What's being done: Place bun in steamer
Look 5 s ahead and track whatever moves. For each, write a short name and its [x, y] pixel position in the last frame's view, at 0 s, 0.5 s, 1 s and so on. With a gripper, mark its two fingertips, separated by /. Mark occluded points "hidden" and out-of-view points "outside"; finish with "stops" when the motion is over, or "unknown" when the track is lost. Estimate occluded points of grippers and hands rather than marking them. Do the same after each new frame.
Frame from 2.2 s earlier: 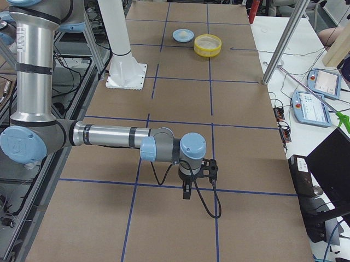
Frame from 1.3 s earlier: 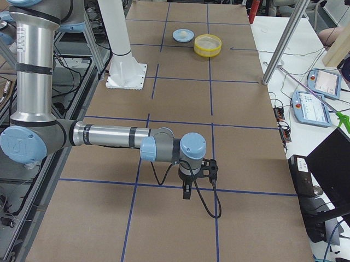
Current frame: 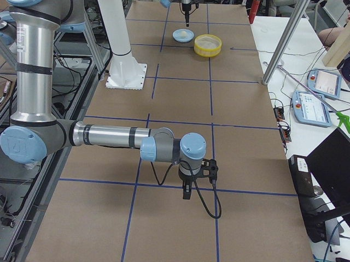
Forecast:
white bun: [183, 34] [183, 34] [183, 34] [184, 34] [187, 31] [190, 28] [197, 34] [205, 39] [208, 43] stops
robot's left gripper: [187, 25]/[187, 29] [183, 30]/[184, 35] [183, 34]/[183, 38] [183, 35]/[183, 40] [183, 36]/[183, 38] [190, 31]/[190, 32] [203, 34]/[204, 35] [210, 41]/[210, 42] [207, 45]/[207, 48] stops

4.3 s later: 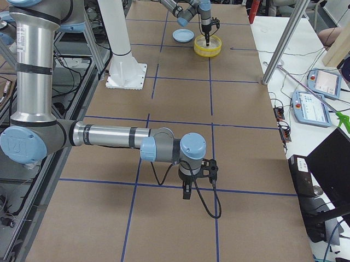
robot's left gripper: [206, 46]/[207, 48] [206, 46]/[206, 49] [204, 48]/[204, 50] [204, 47]/[204, 51] [206, 42]/[207, 47] [208, 29]/[208, 35] [207, 11]/[205, 16] outside/[203, 2] outside/[201, 0] outside/[197, 1] outside/[192, 2]

